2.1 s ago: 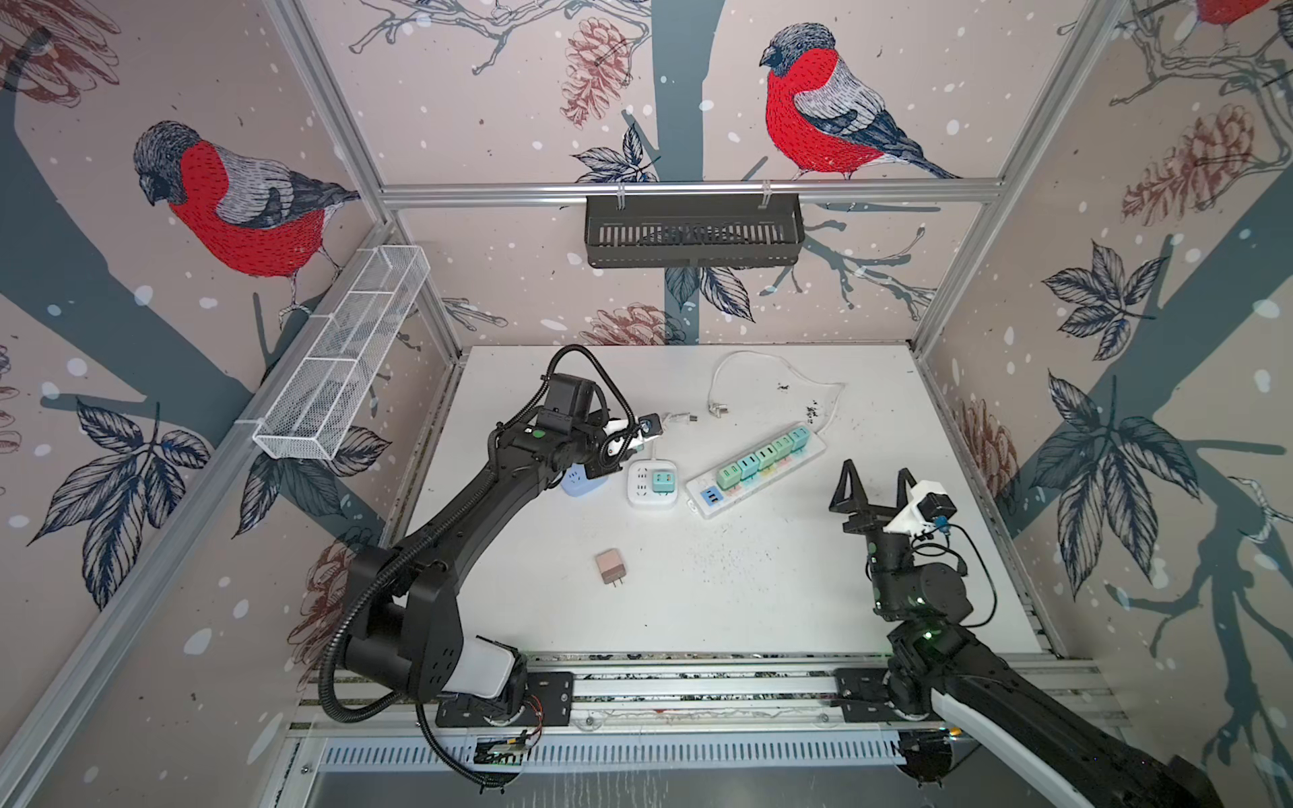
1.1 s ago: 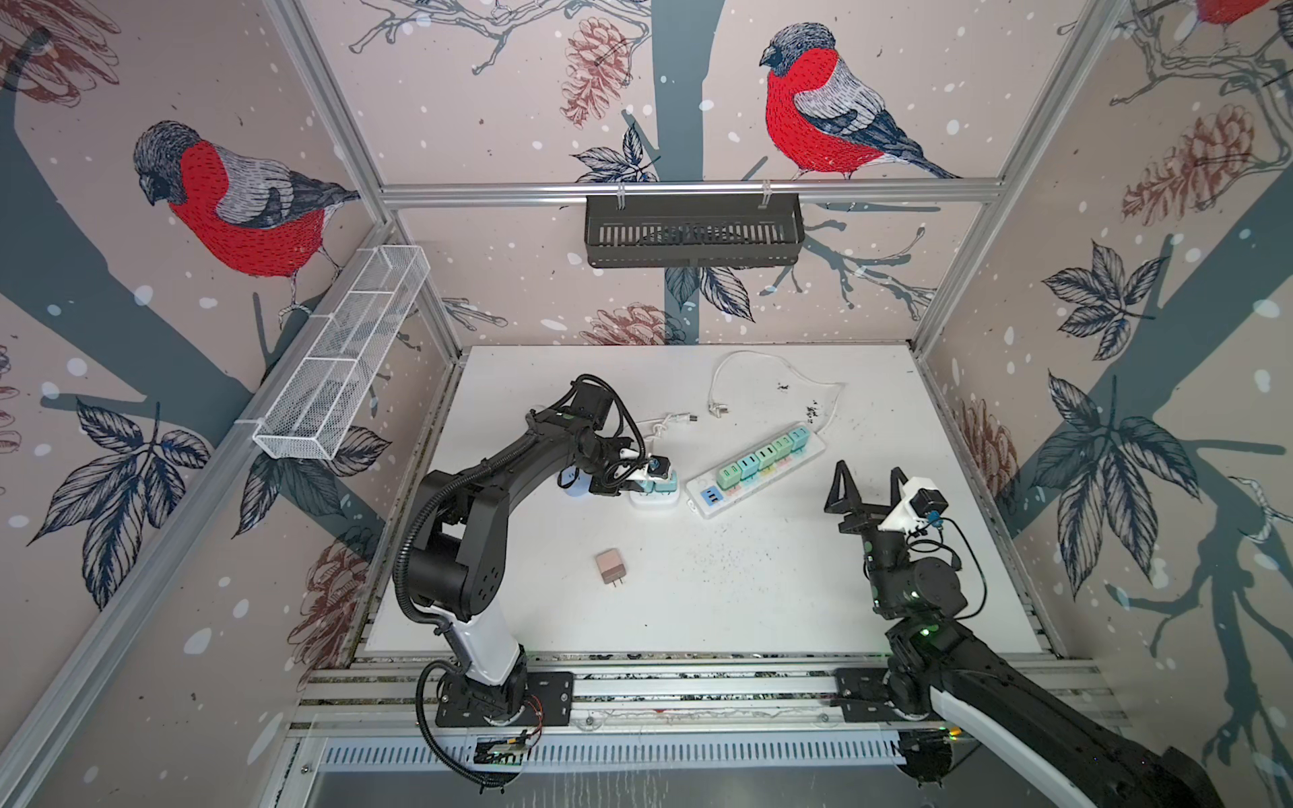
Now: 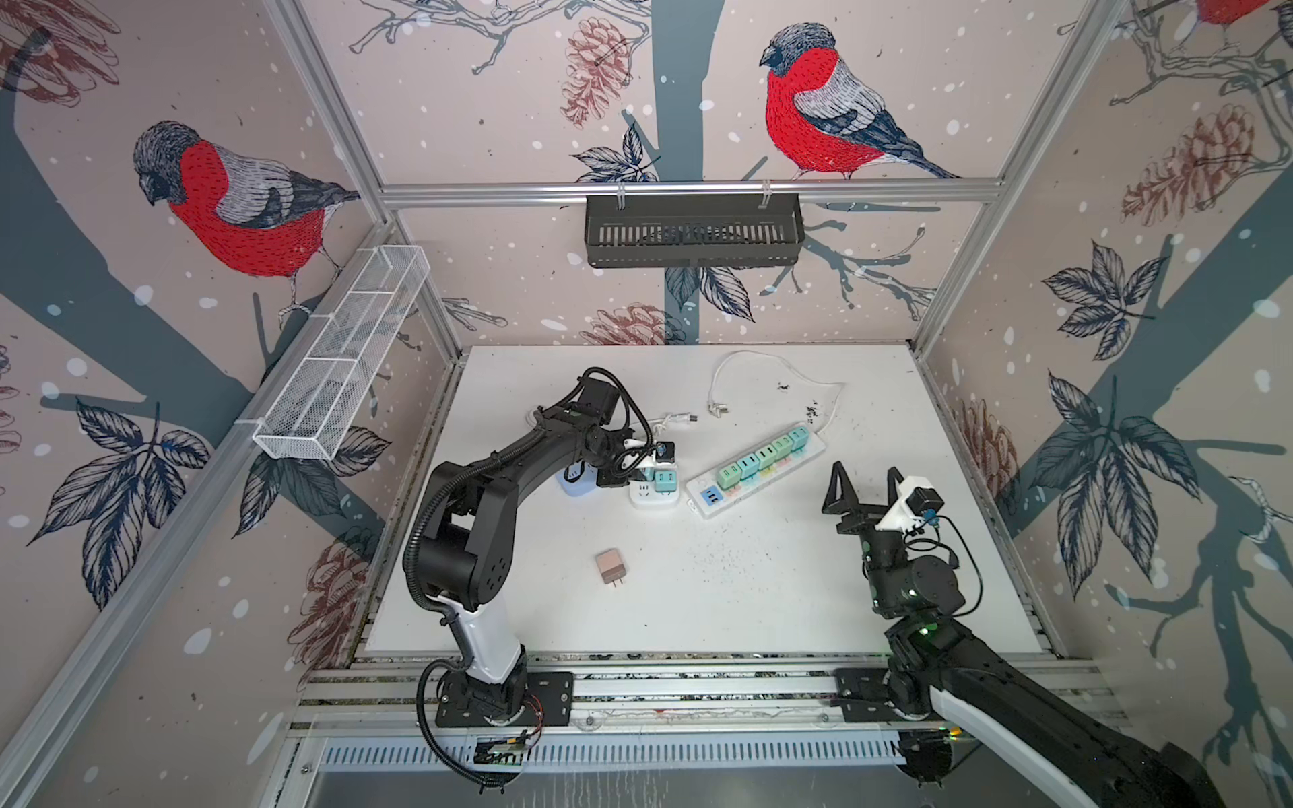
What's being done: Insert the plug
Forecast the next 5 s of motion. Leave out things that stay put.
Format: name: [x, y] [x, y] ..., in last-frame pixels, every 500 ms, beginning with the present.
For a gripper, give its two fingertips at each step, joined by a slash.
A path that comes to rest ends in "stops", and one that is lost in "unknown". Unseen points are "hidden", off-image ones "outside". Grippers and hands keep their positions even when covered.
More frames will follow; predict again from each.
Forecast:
robot's left gripper: [645, 467]/[644, 480] [646, 466]/[645, 480] [643, 476]/[642, 489] [642, 472]/[642, 486] [642, 474]/[644, 488] [641, 480]/[643, 494] [644, 487]/[646, 500] [649, 484]/[651, 496] [633, 425]/[651, 473] [541, 444]/[595, 440] [505, 508]/[547, 478]
robot's right gripper: [837, 463]/[889, 469] [837, 464]/[889, 469] [837, 463]/[889, 469] [836, 464]/[888, 469] [836, 464]/[888, 469] [836, 464]/[888, 469] [836, 464]/[888, 469] [836, 464]/[888, 469] [836, 464]/[888, 469] [816, 468]/[866, 468] [696, 515]/[737, 490]

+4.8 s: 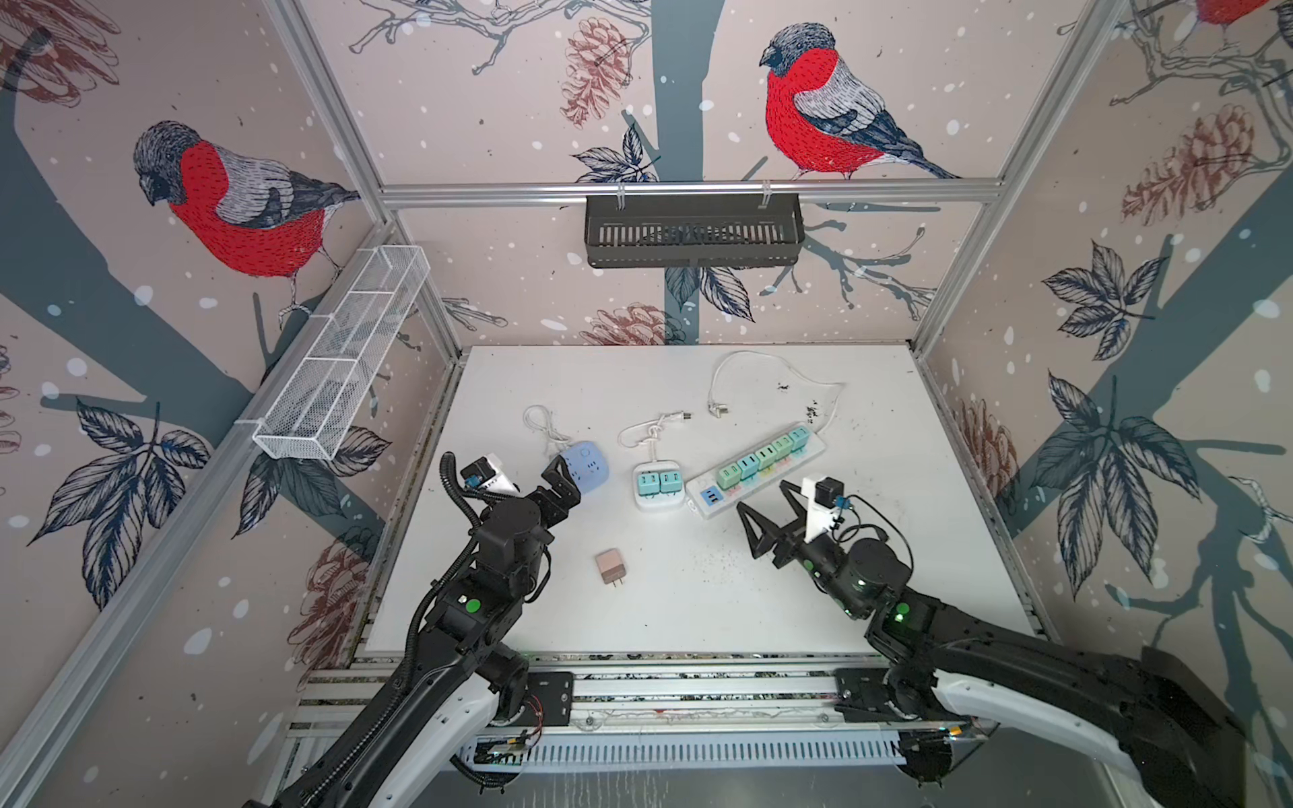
pink plug adapter: [610, 566] [610, 566] [612, 566] [614, 567] [616, 568] [641, 562] [664, 556] [679, 547] [715, 527] [735, 523] [725, 536]
blue square socket block: [580, 469] [580, 469] [580, 469] [581, 469] [582, 469] [592, 479] [602, 491] [613, 514] stops
robot's left gripper: [517, 485]/[561, 458] [487, 522]/[530, 490] [489, 523]/[531, 491] [494, 514]/[535, 485] [531, 449]/[572, 426] [552, 448]/[592, 432] [569, 471]/[609, 460] [576, 483]/[619, 474] [597, 483]/[630, 492] [686, 521]/[707, 550] [711, 533]/[730, 563]
robot's right gripper: [741, 503]/[781, 483] [639, 539]/[679, 508] [599, 581]/[630, 552] [591, 577]/[610, 561] [610, 579]/[628, 563] [636, 578]/[654, 562] [656, 566]/[675, 551] [667, 555]/[686, 540] [702, 541]/[721, 522] [726, 529]/[744, 508] [717, 544]/[732, 521]

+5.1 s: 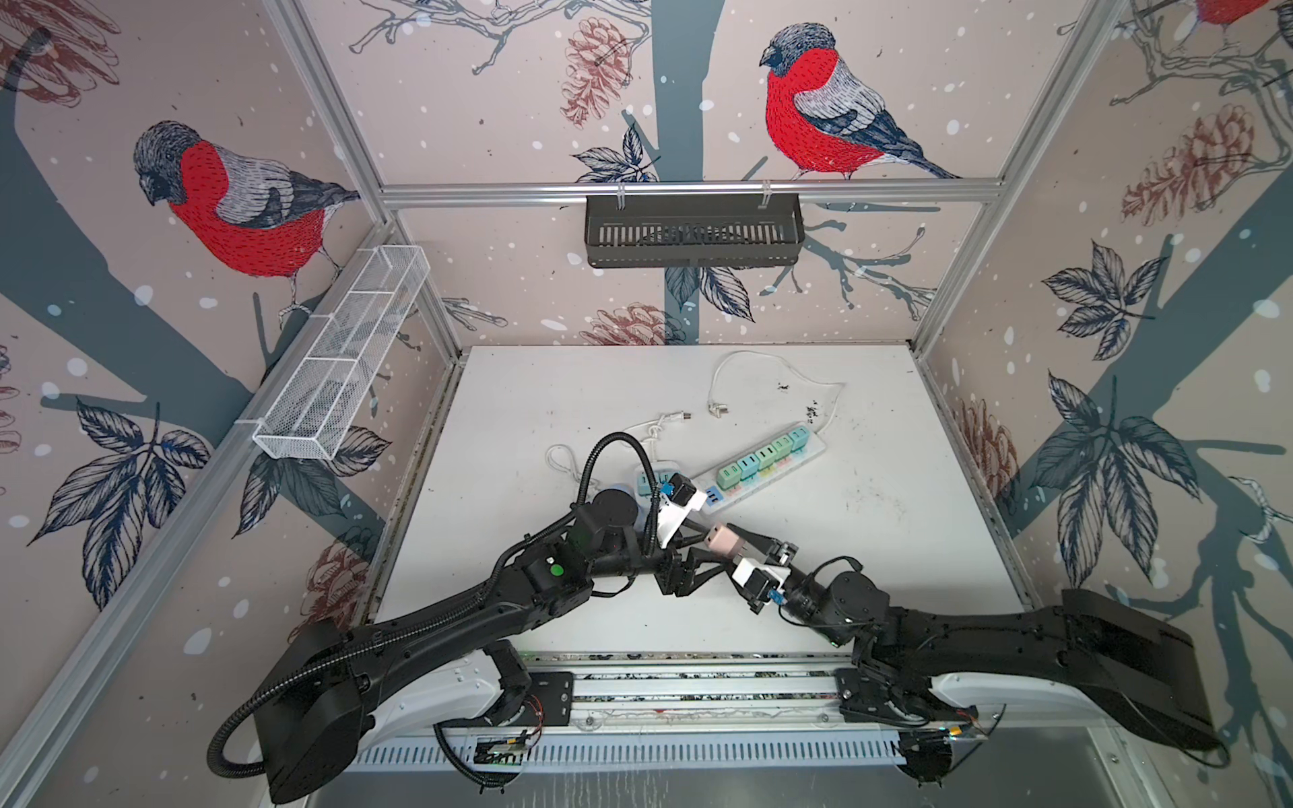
pink plug adapter: [721, 539] [717, 537] [703, 515] [667, 475] hidden hidden hidden hidden hidden hidden hidden
robot's left gripper: [712, 534]/[731, 562] [721, 539]/[728, 549] [702, 512]/[711, 523] [665, 460]/[677, 472] [636, 413]/[647, 425] [603, 449]/[611, 462] [607, 468]/[613, 481] [615, 479]/[621, 490] [621, 492]/[629, 503] stops
robot's right gripper: [713, 550]/[728, 526] [708, 554]/[722, 529] [719, 562]/[759, 511] [817, 477]/[877, 464] [838, 465]/[892, 463] stops

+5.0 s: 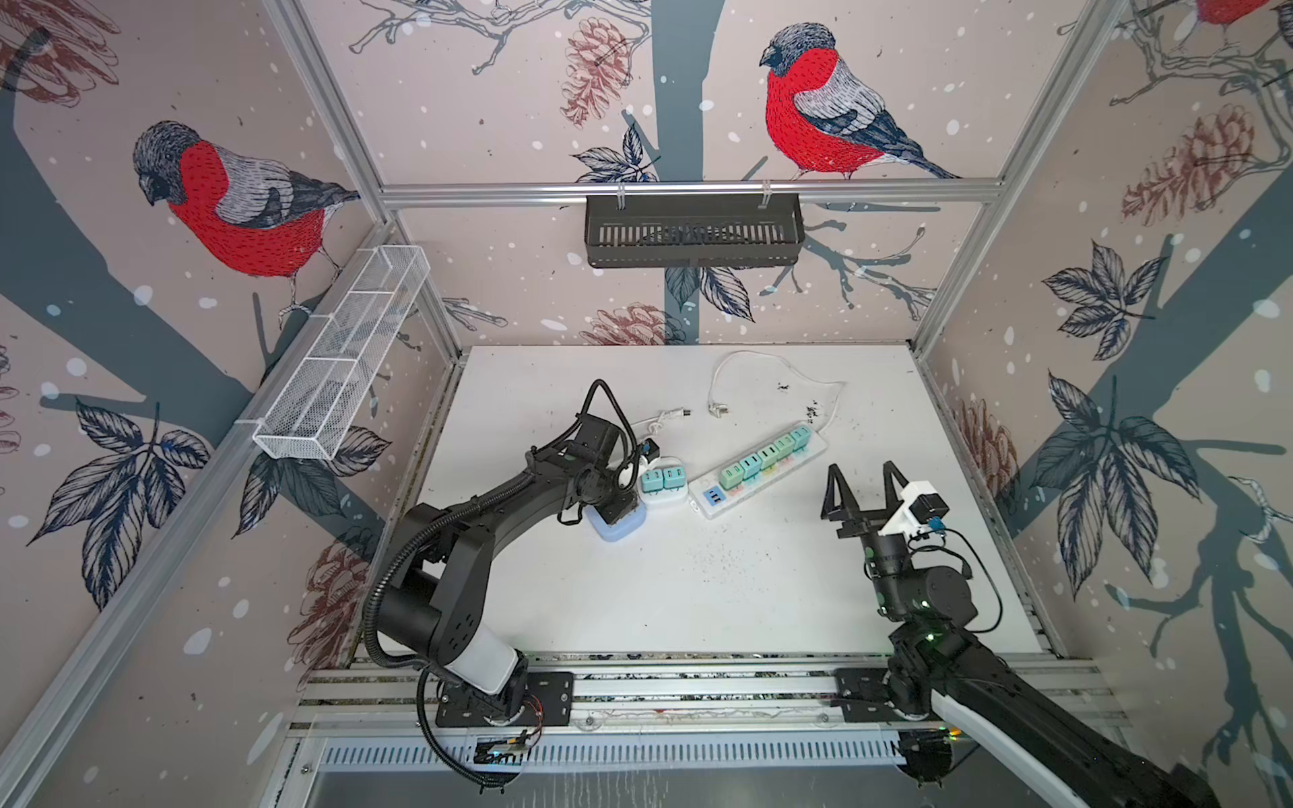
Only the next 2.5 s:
robot's left gripper: [625, 499]/[633, 510] [611, 447]/[645, 487] [526, 426]/[580, 425] [494, 474]/[546, 468] [493, 462]/[543, 455] [498, 456]/[548, 450]
robot's right gripper: [833, 466]/[885, 463] [838, 463]/[889, 463] [880, 463]/[924, 487] [879, 442]/[928, 470] [875, 445]/[928, 462] [861, 448]/[913, 460]

